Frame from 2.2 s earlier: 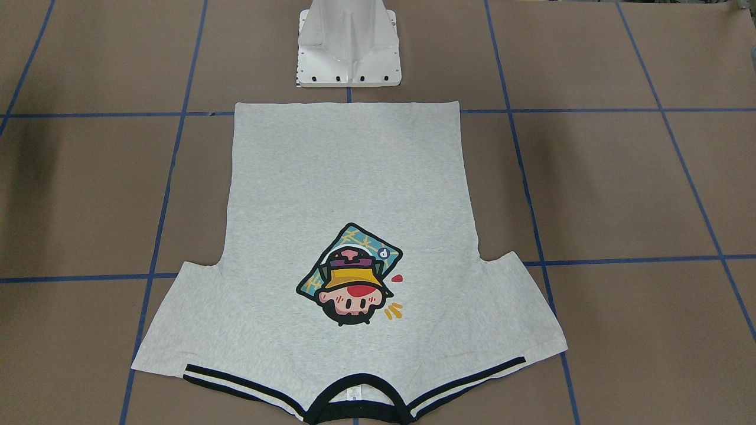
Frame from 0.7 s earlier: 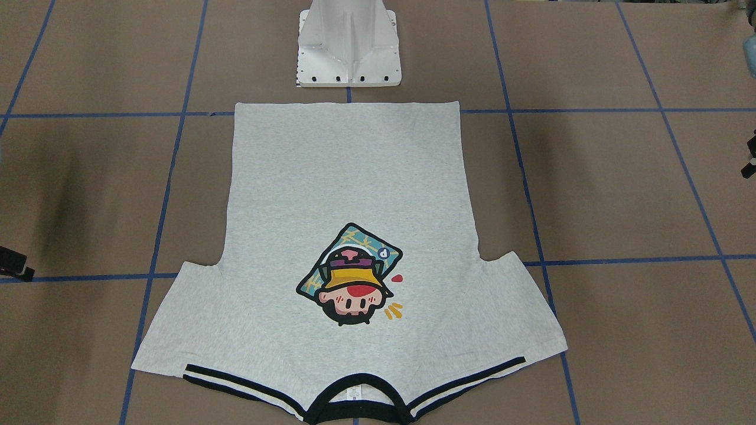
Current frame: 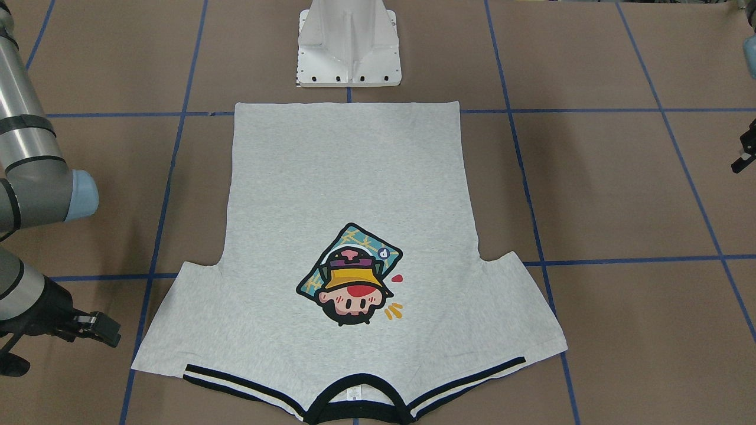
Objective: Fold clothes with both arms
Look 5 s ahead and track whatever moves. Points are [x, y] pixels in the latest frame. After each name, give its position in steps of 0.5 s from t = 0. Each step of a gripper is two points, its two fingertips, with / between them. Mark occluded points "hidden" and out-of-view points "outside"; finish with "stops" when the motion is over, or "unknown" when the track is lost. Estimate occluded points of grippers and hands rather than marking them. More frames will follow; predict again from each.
robot's right gripper: [118, 341]/[76, 337] [141, 361]/[102, 355] [158, 378]/[127, 369] [150, 377]/[139, 374] [145, 374]/[145, 374] [137, 374]/[127, 371] [143, 372]/[125, 368] [140, 370]/[133, 368] [140, 370]/[139, 370] [177, 358]/[177, 358] [249, 349]/[248, 349]

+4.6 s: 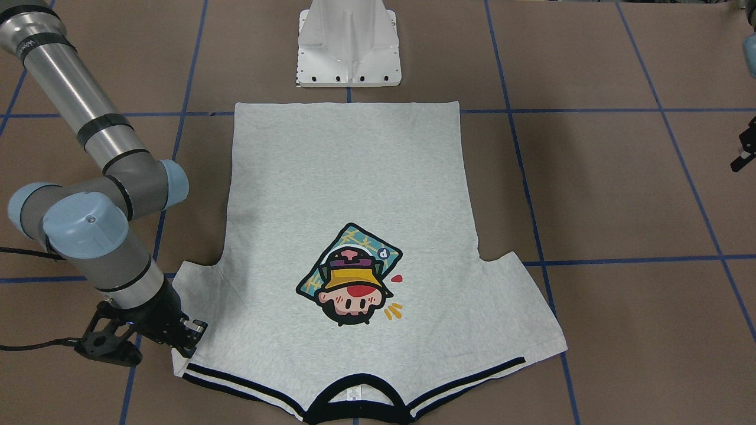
robot's left gripper: outside/[734, 170] outside/[734, 169] outside/[734, 169] outside/[732, 170] [734, 202]/[689, 184] [671, 242]/[631, 229] [605, 280]/[565, 276] [584, 320]/[547, 322] [579, 339]/[550, 342] [574, 342]/[552, 344] [565, 344]/[555, 345]
robot's right gripper: [191, 354]/[190, 354] [260, 351]/[259, 351] [273, 359]/[273, 358] [273, 360]/[272, 359] [306, 354]/[270, 346] [307, 318]/[262, 311] [258, 282]/[215, 276] [225, 274]/[183, 269] stops

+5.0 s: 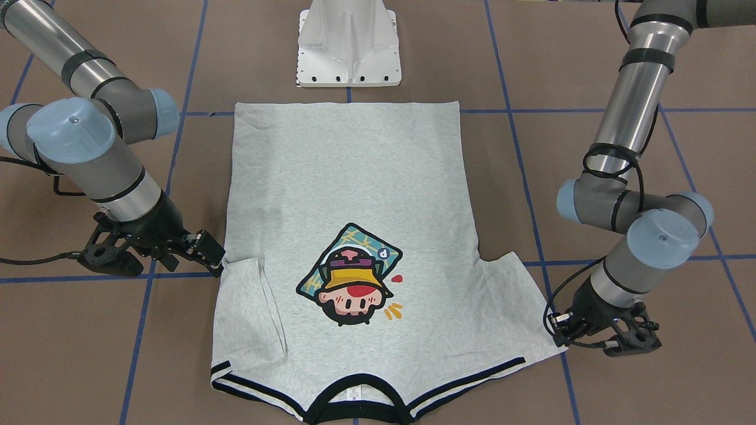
robot's left gripper: [565, 344]/[555, 345] [554, 346]/[553, 346] [523, 353]/[522, 353] [459, 349]/[458, 349] [446, 347]/[444, 347] [440, 340]/[420, 343] [431, 324]/[406, 326] [425, 264]/[400, 262] [427, 225]/[402, 220] [433, 223]/[408, 219] [438, 224]/[412, 220]
robot's right gripper: [220, 274]/[178, 268] [220, 273]/[179, 268] [221, 273]/[179, 268] [220, 273]/[179, 268] [219, 274]/[178, 268] [219, 274]/[177, 269] [216, 266]/[175, 261] [229, 221]/[194, 213] [246, 161]/[216, 148] [248, 122]/[226, 105] [242, 107]/[223, 91]

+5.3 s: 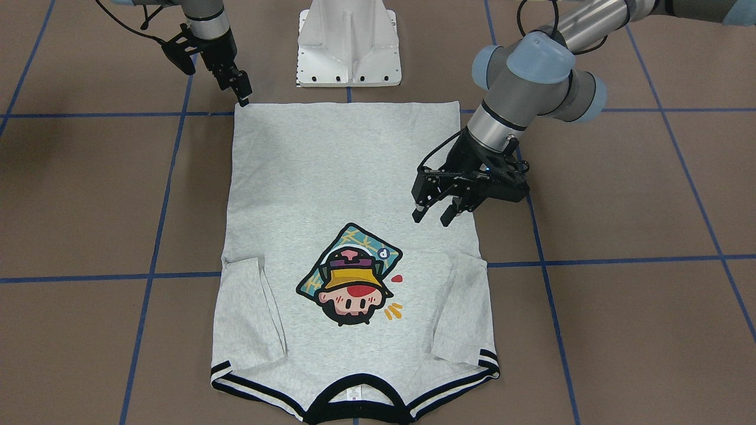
robot's left gripper: [441, 226]/[415, 222] [443, 226]/[416, 222] [447, 225]/[420, 221] [454, 223]/[428, 219] [458, 220]/[431, 217] [439, 148]/[417, 147] [436, 108]/[416, 111] [452, 109]/[433, 115] [459, 108]/[439, 115] stops
robot's right gripper: [244, 106]/[226, 91] [247, 109]/[230, 95] [247, 110]/[231, 97] [245, 110]/[236, 103] [244, 108]/[244, 108] [246, 104]/[246, 104] stops

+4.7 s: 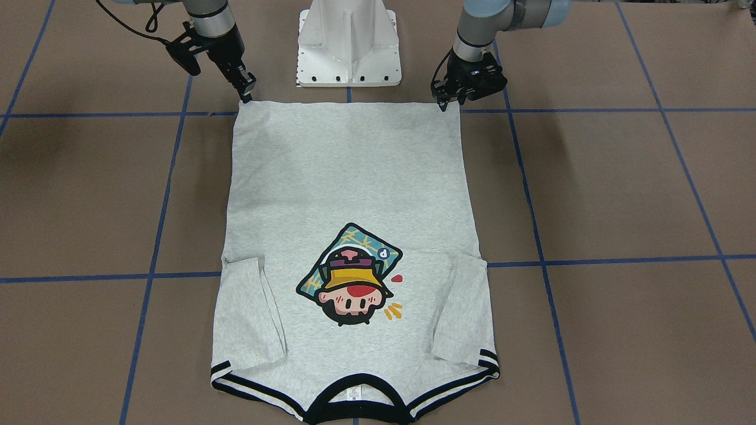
grey printed T-shirt: [353, 262] [353, 262] [353, 261] [353, 255] [353, 249] [353, 244] [353, 238] [354, 253] [355, 273] [355, 279] [355, 285]
robot's left gripper: [458, 106]/[441, 112] [457, 107]/[445, 111] [452, 108]/[451, 108] [444, 88]/[444, 88] [438, 71]/[437, 71] [441, 63]/[441, 63] [440, 79]/[439, 79] [464, 161]/[464, 161] [486, 213]/[485, 214] [496, 261]/[495, 262] [504, 284]/[503, 284]
robot's right gripper: [247, 102]/[247, 102] [247, 102]/[247, 102] [247, 102]/[247, 102] [249, 95]/[249, 95] [250, 74]/[250, 74] [248, 61]/[248, 61] [238, 81]/[238, 81] [242, 140]/[242, 139] [209, 211]/[209, 211] [206, 276]/[205, 276] [212, 315]/[211, 315]

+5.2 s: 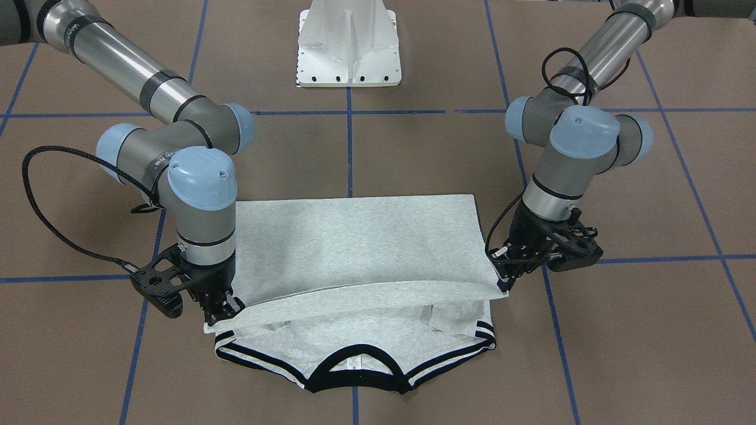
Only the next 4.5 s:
grey printed T-shirt: [356, 287] [356, 288] [356, 289] [356, 289] [356, 289] [356, 289] [356, 289] [356, 289] [340, 270] [309, 232]
robot's left gripper: [503, 290]/[502, 290] [500, 303]/[499, 304] [510, 311]/[503, 312] [519, 315]/[505, 319] [521, 316]/[506, 320] [521, 315]/[507, 319] [523, 315]/[508, 319] [525, 314]/[510, 318] [523, 313]/[508, 317] [498, 281]/[482, 283]
robot's right gripper: [213, 321]/[213, 321] [213, 329]/[212, 328] [213, 339]/[203, 330] [228, 292]/[211, 279] [245, 223]/[225, 209] [250, 210]/[229, 195] [248, 210]/[233, 199] [242, 207]/[240, 205] [236, 193]/[235, 193] [221, 124]/[221, 123]

